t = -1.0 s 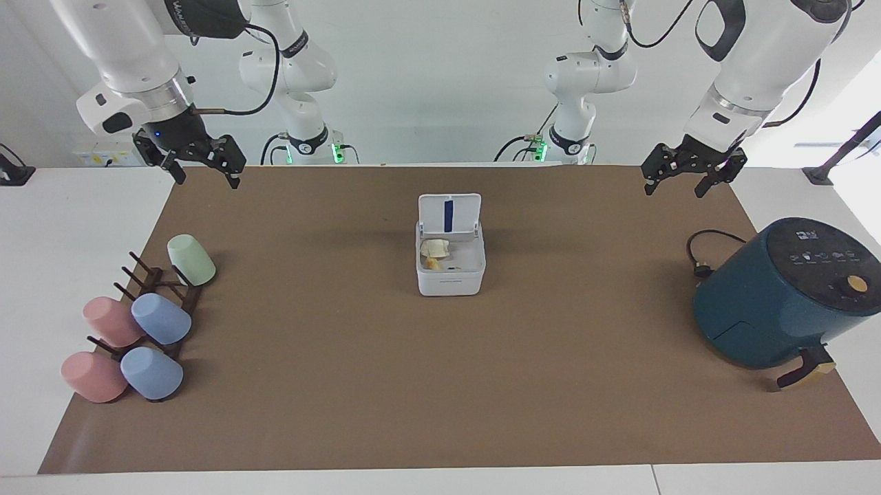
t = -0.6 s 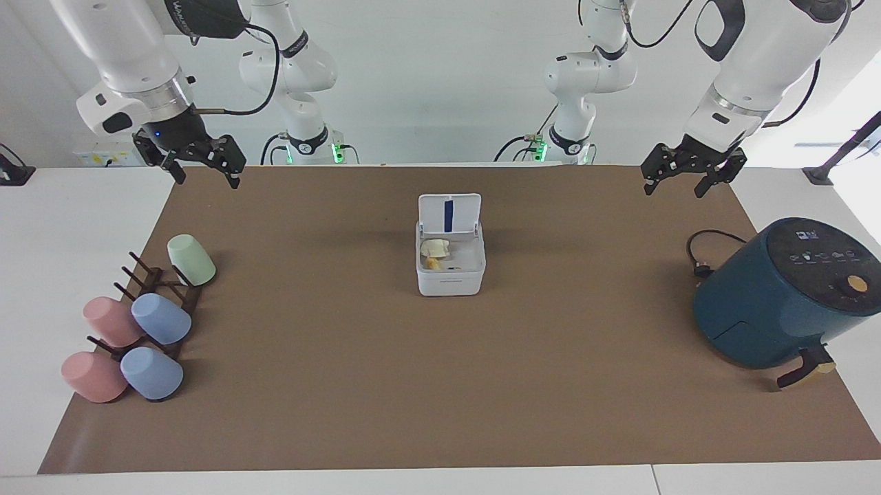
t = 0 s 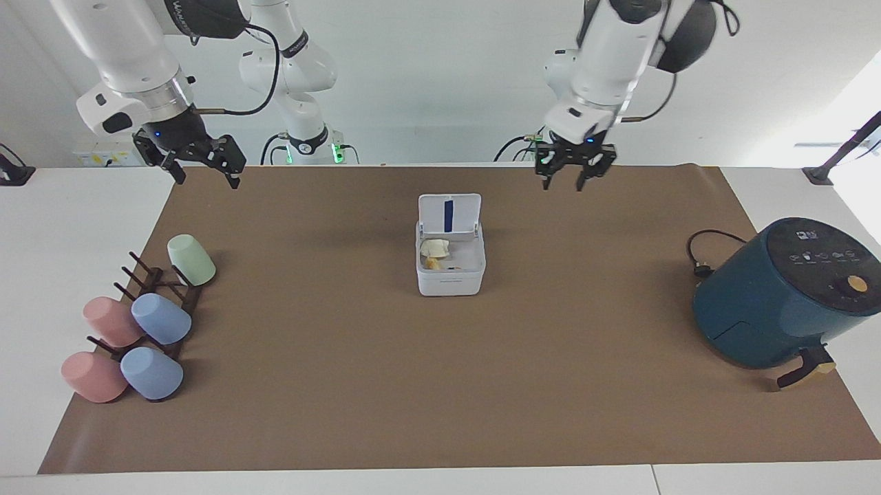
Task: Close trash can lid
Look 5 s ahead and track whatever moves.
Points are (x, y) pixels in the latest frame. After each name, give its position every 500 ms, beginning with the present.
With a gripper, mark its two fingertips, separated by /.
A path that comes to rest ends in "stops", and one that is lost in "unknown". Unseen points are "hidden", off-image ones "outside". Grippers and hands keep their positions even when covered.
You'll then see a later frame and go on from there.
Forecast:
white trash can lid: (449, 213) (449, 214) (449, 220) (450, 230) (450, 241) stops
robot's left gripper: (538, 186)/(569, 187) (453, 175)/(454, 175) (458, 209)/(458, 209) (460, 239)/(460, 239) (464, 261)/(464, 261) (463, 266)/(463, 266) (459, 268)/(460, 268) (457, 268)/(457, 268) (456, 268)/(456, 268) (518, 256)/(535, 255) (626, 220)/(671, 221)

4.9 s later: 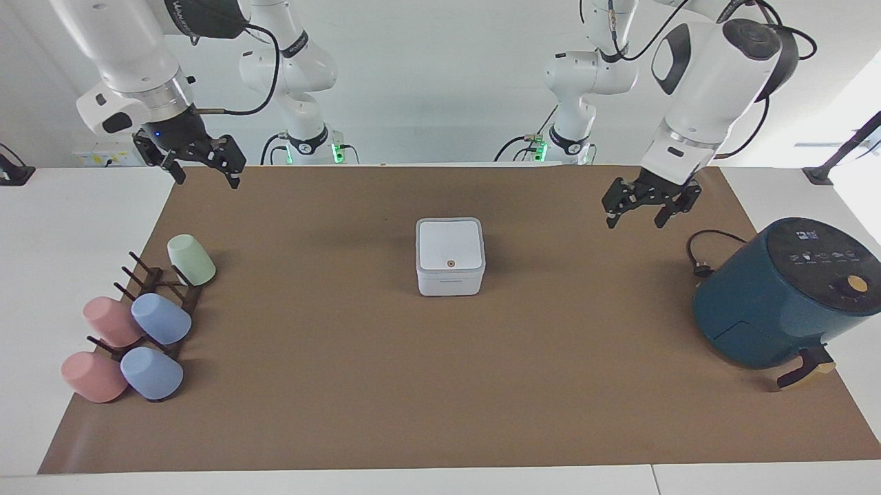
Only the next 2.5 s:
robot's left gripper: (616, 224)/(661, 224) (649, 188)/(695, 190) (648, 187)/(695, 190) (640, 187)/(687, 190) (645, 184)/(692, 186) (646, 184)/(694, 186)

